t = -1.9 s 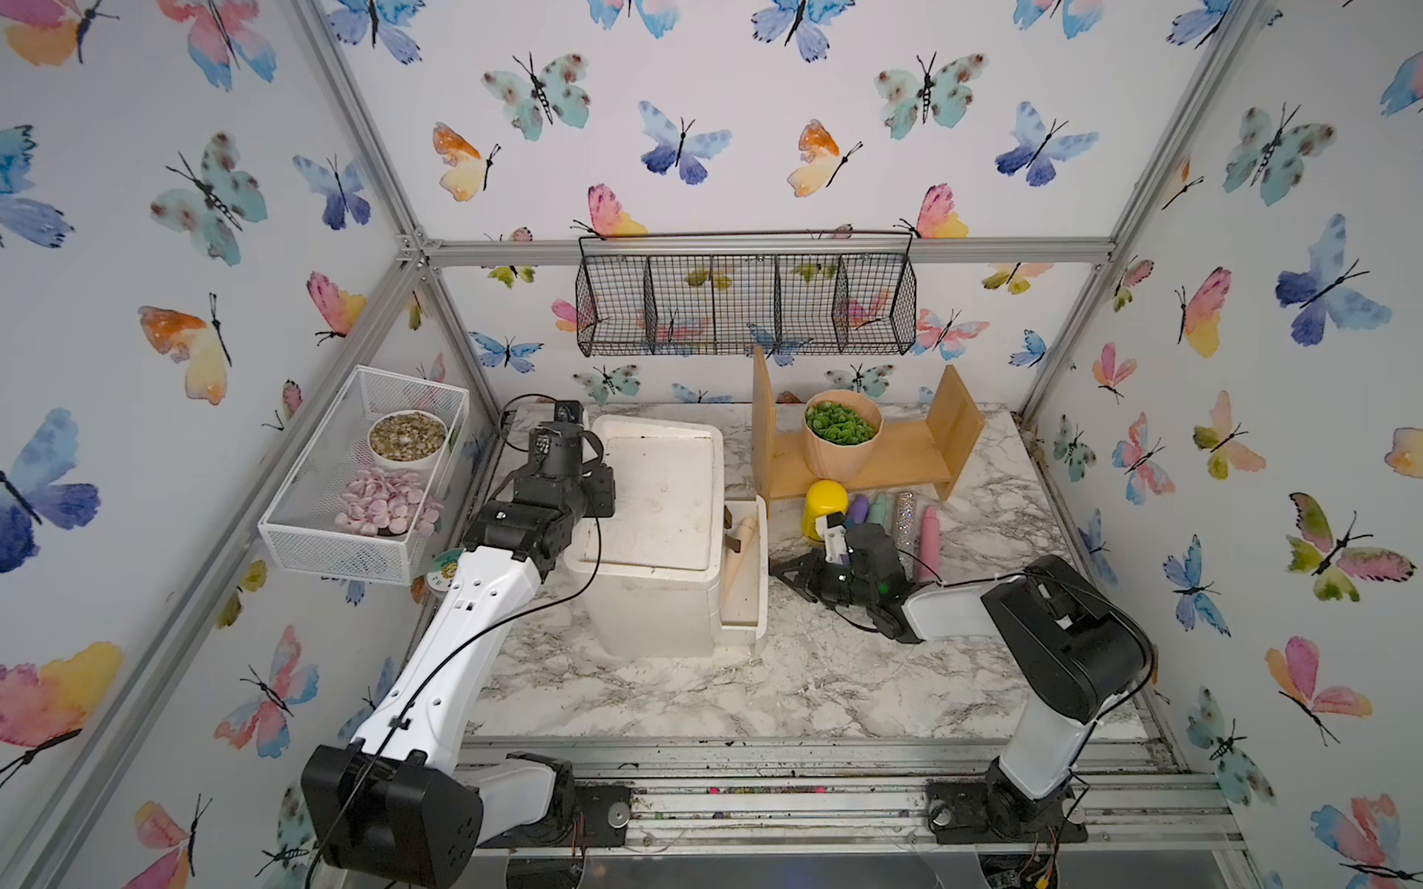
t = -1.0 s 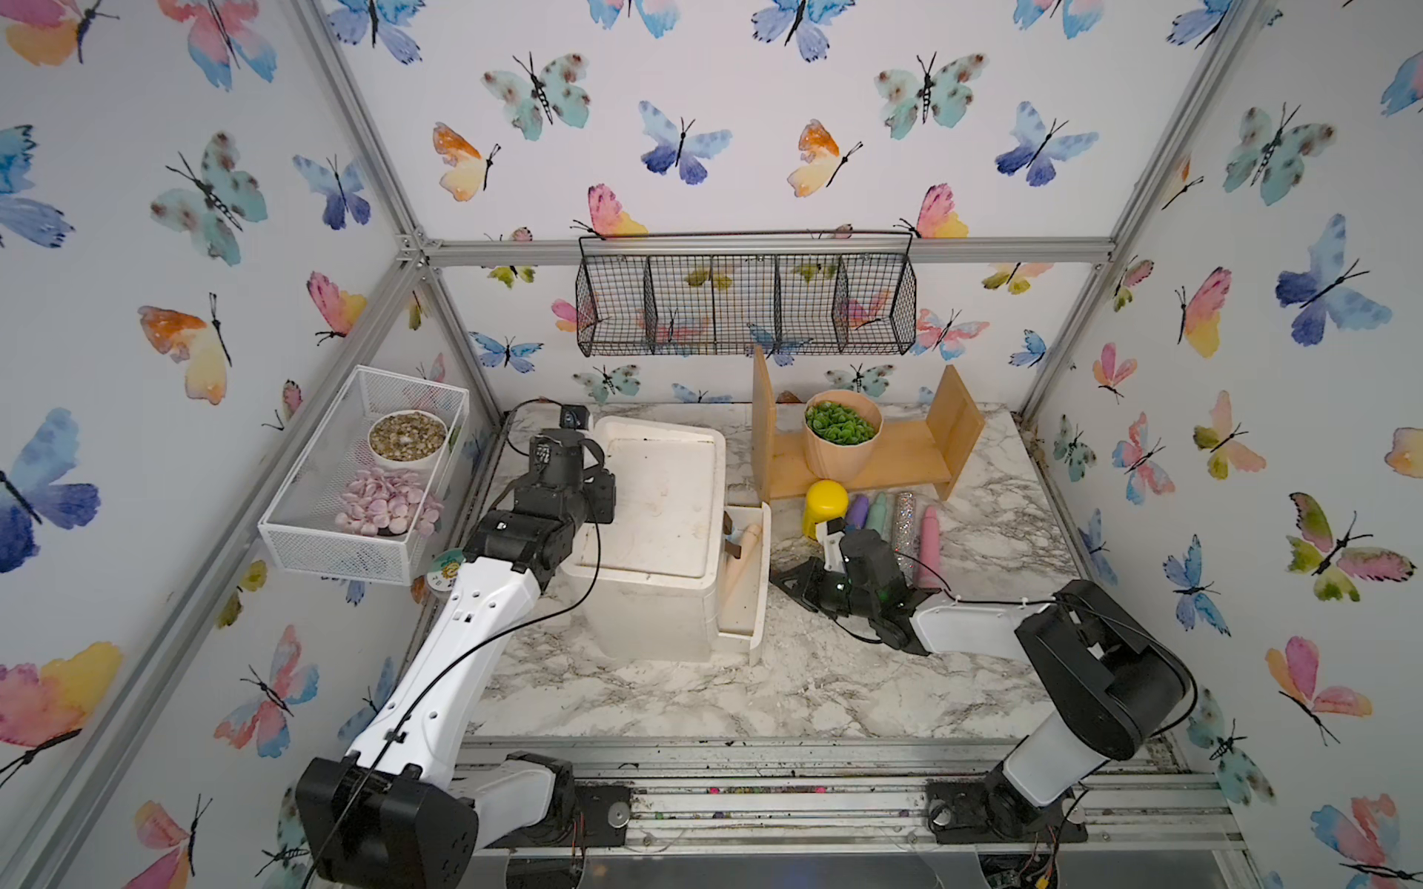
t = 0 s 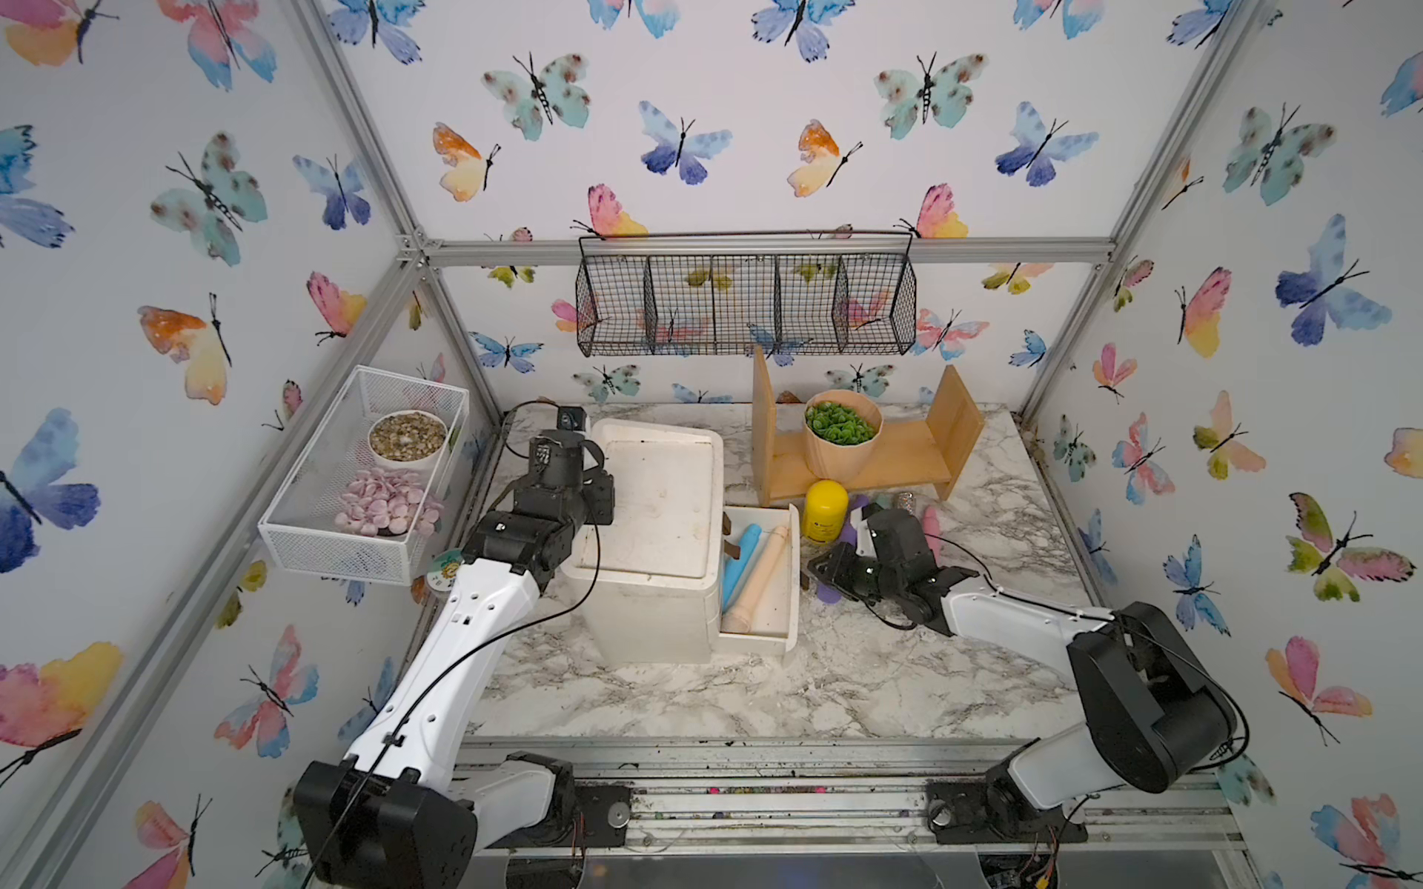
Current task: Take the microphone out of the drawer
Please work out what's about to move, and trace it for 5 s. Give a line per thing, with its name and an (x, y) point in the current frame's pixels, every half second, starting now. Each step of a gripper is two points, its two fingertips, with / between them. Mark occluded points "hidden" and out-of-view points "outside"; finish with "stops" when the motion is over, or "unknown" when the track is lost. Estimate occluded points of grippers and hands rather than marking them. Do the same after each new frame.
beige microphone: (756, 578) (756, 578) (754, 576) (754, 574) (753, 573) (750, 573) (749, 559) (752, 512) (790, 472) (882, 468) (951, 506)
right gripper: (805, 567)/(809, 558) (805, 511)/(809, 500) (749, 558)/(758, 541) (744, 566)/(762, 561) (740, 570)/(764, 576) (740, 567)/(762, 575) (740, 551)/(760, 557) (742, 512)/(764, 516) (779, 481)/(803, 482) (869, 483)/(894, 483) (938, 512)/(962, 513)

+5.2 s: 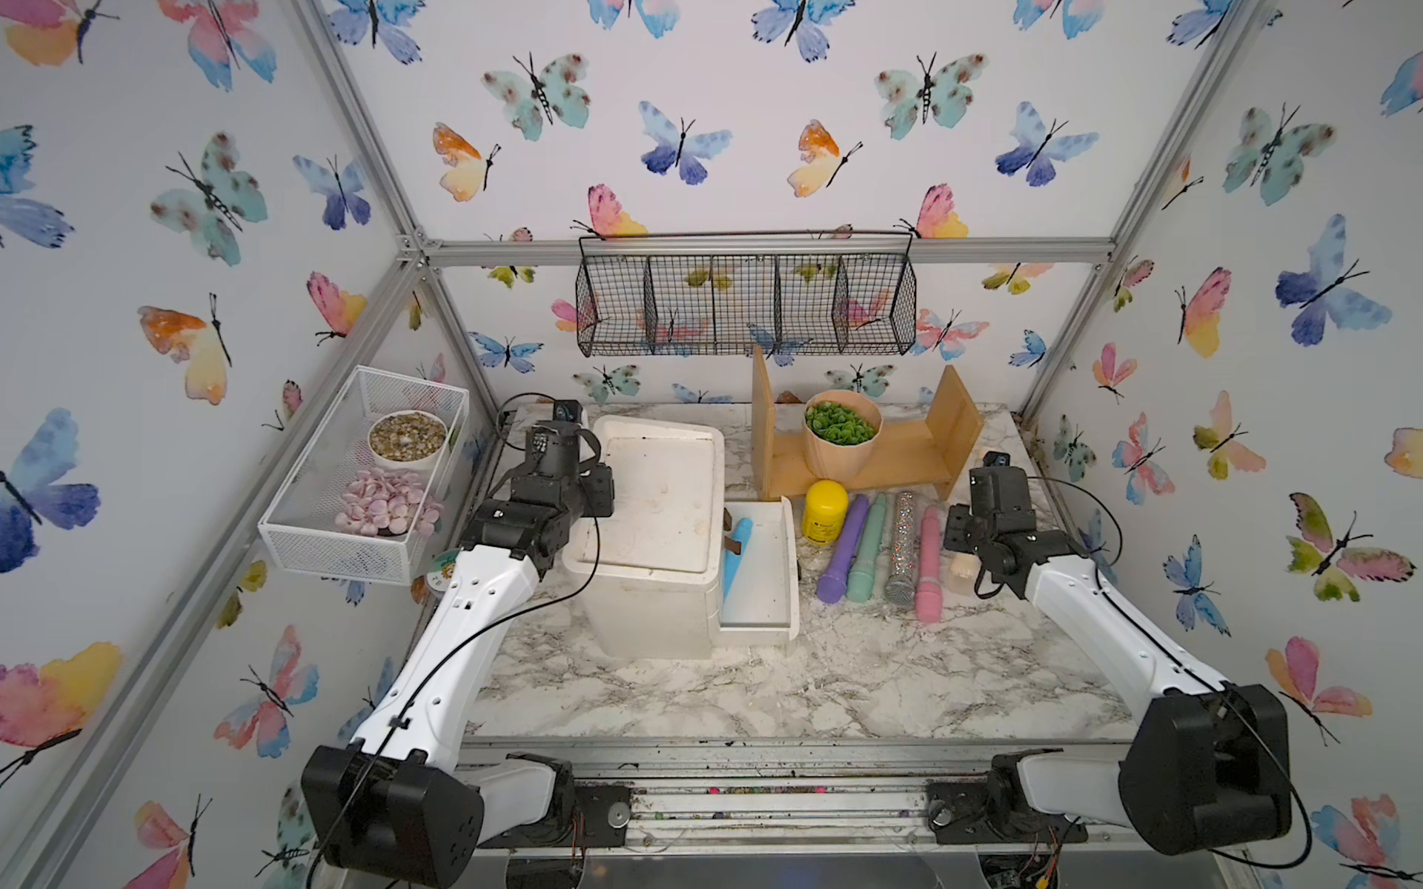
beige microphone: (967, 529) (958, 558) stops
right gripper: (954, 527)/(978, 529) (947, 553)/(969, 556) (945, 553)/(967, 556) (940, 550)/(965, 552) (937, 517)/(958, 515) (899, 495)/(909, 486) (808, 527)/(815, 516) (760, 545)/(768, 534) (736, 553)/(750, 545) (726, 553)/(745, 552) (725, 556)/(745, 558)

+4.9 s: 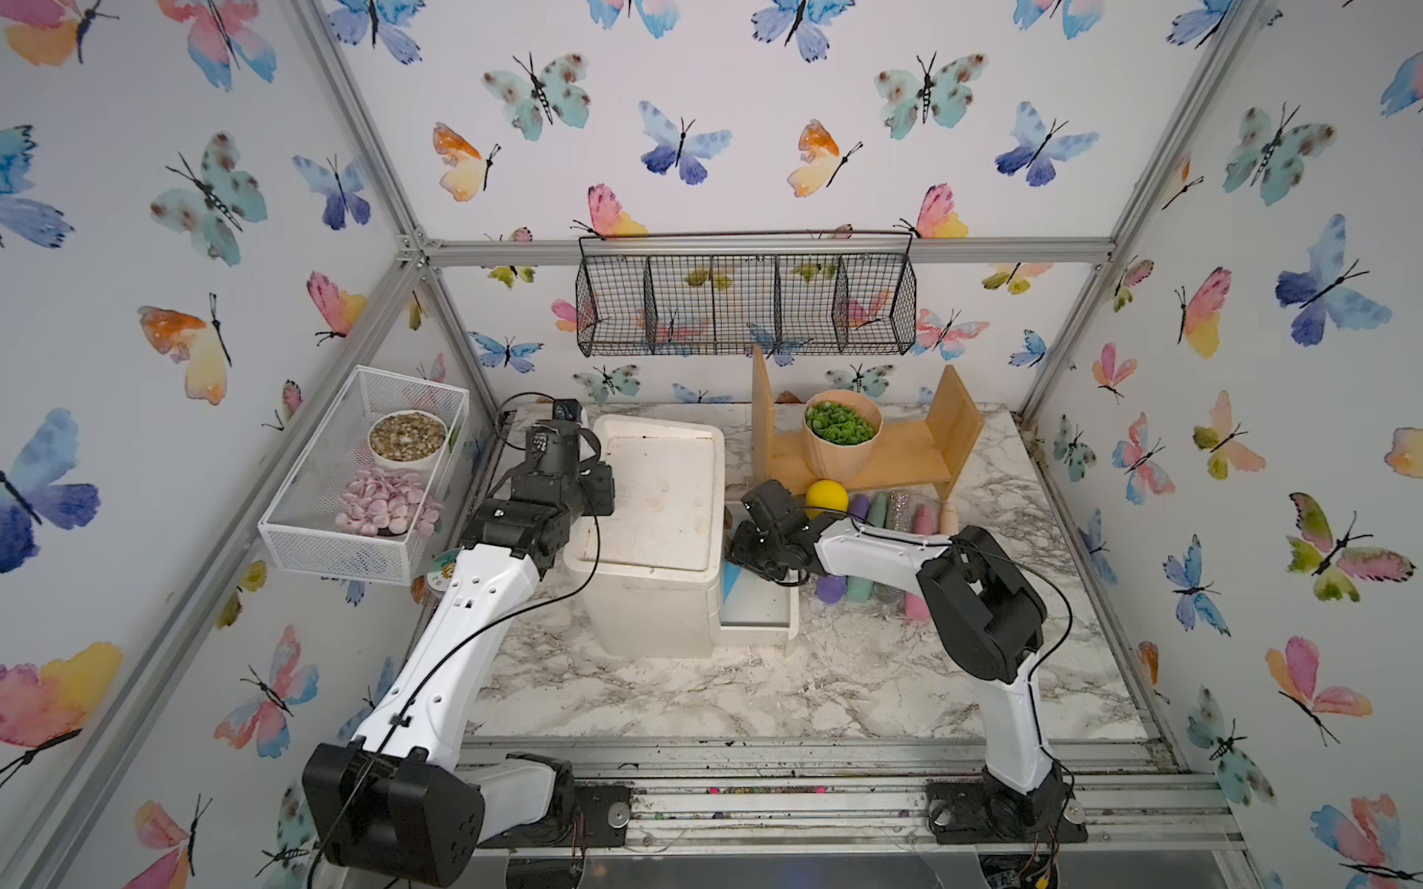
blue microphone: (732, 565) (734, 565) (742, 568) (746, 556) (762, 528) (790, 500) (843, 487) (949, 498) (1001, 529) (988, 543) (976, 557)
right gripper: (725, 556)/(745, 558) (727, 556)/(745, 558) (737, 549)/(754, 553) (740, 532)/(760, 537) (752, 505)/(775, 509) (777, 482)/(801, 483) (825, 476)/(849, 476) (936, 482)/(961, 482) (987, 507)/(1012, 507) (975, 520)/(999, 521) (963, 533)/(987, 535)

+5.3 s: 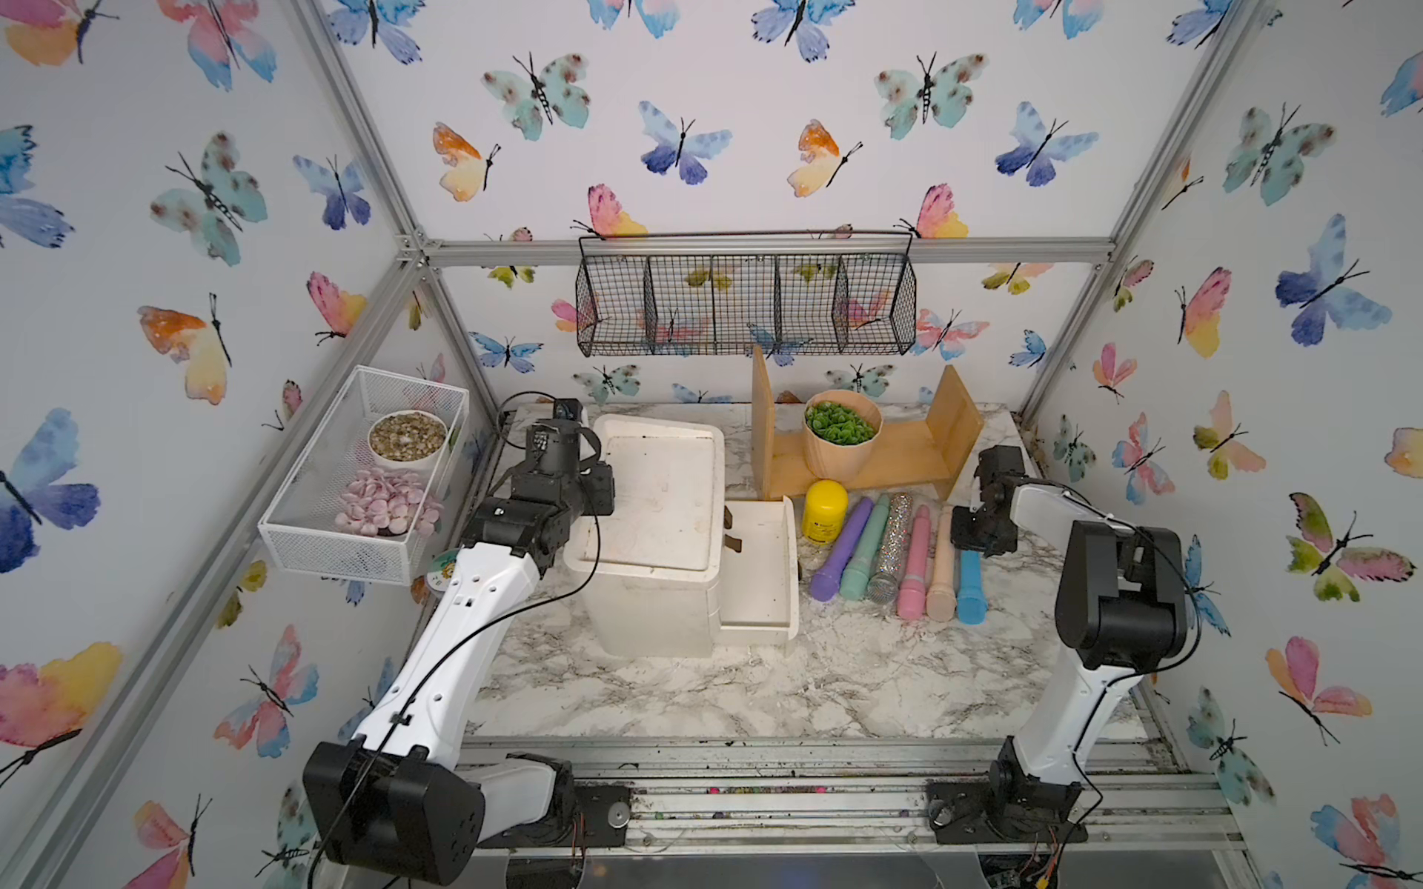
white drawer: (756, 569) (756, 569) (756, 569) (756, 569) (756, 569) (753, 569) (733, 568) (700, 567) (685, 567) stops
left gripper: (589, 489)/(602, 489) (589, 489)/(602, 489) (589, 489)/(602, 489) (589, 489)/(602, 489) (589, 489)/(602, 489) (589, 489)/(602, 489) (589, 489)/(602, 489) (589, 489)/(602, 489) (589, 487)/(602, 487) (589, 466)/(607, 464) (515, 483)/(536, 477)
right gripper: (956, 540)/(981, 542) (945, 534)/(964, 533) (929, 526)/(942, 521) (900, 526)/(907, 520) (848, 551)/(853, 544) (805, 571)/(808, 564) (775, 572)/(777, 566) (742, 574)/(744, 567) (725, 576)/(727, 569) (762, 530)/(777, 521) (877, 516)/(899, 512)

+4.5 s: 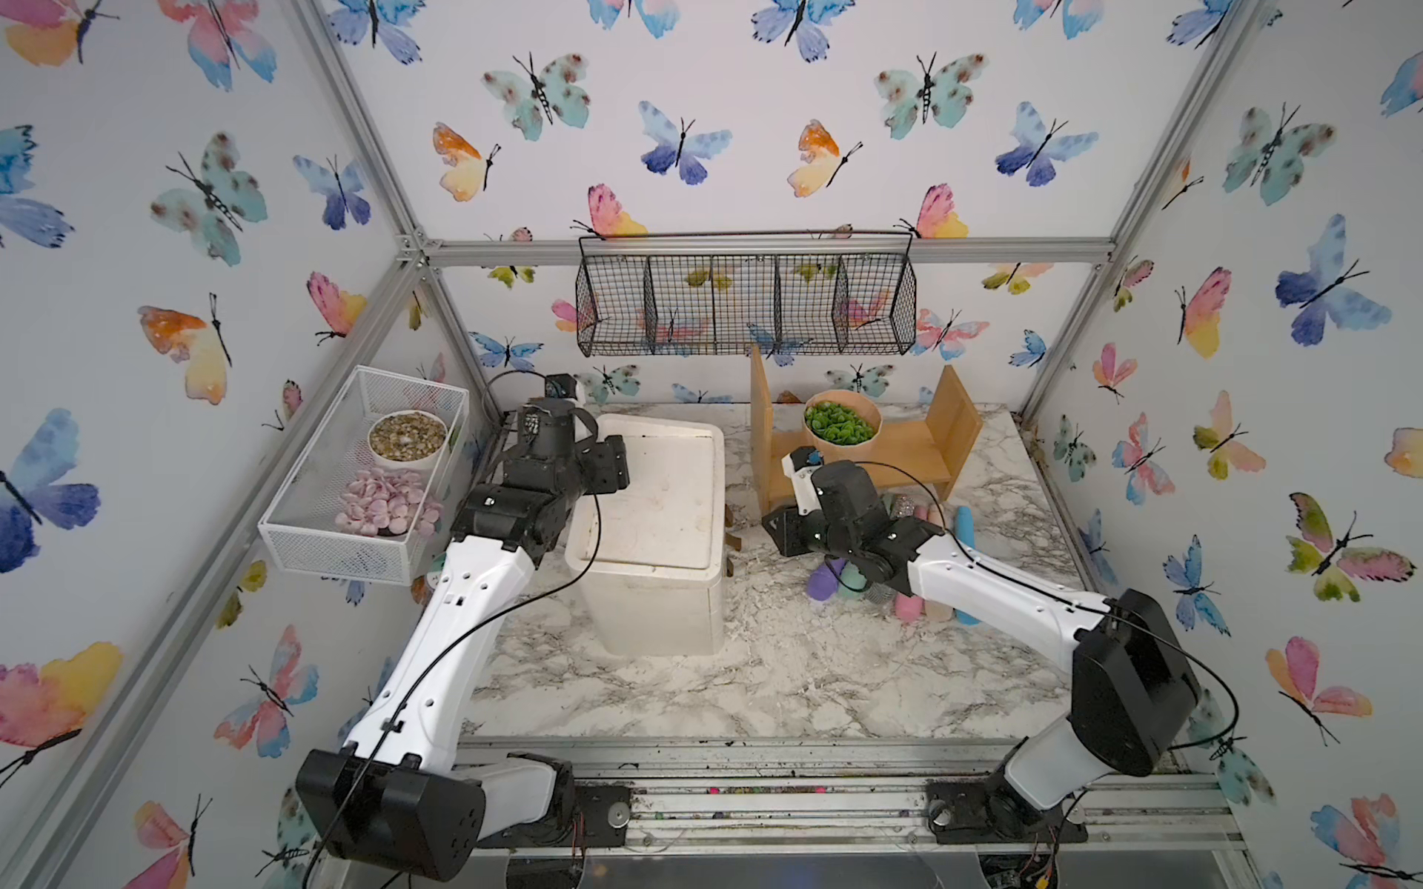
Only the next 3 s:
left gripper: (589, 465)/(607, 462) (509, 485)/(531, 478) (516, 542)/(545, 538) (520, 582)/(560, 573) (534, 578)/(578, 573) stops
right gripper: (765, 527)/(780, 518) (885, 516)/(907, 511) (961, 542)/(992, 542) (943, 565)/(985, 567) stops

